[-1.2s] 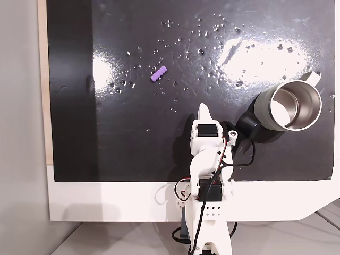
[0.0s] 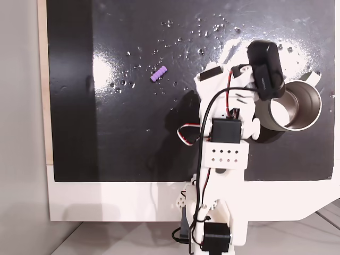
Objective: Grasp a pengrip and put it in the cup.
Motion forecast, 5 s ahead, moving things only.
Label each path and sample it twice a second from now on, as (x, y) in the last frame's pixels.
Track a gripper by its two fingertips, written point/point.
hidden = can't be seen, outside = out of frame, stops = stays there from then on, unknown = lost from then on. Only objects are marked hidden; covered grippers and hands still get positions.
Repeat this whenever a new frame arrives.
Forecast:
gripper: (214, 70)/(214, 70) (225, 38)/(225, 38) (211, 37)/(211, 37) (192, 43)/(192, 43) (182, 66)/(174, 57) (173, 70)/(161, 56) (162, 79)/(150, 66) (161, 84)/(150, 74) (163, 79)/(162, 78) (167, 73)/(167, 72) (189, 98)/(189, 98)

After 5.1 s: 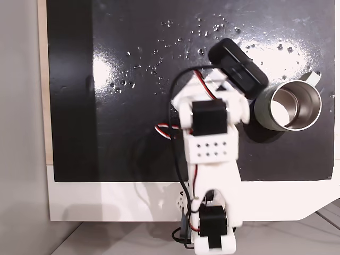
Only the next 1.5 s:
purple pen grip: hidden hidden (310, 100) (279, 99)
gripper: (200, 106)/(200, 106) (279, 114)/(279, 114) (306, 102)/(306, 101) (305, 101)/(299, 82)

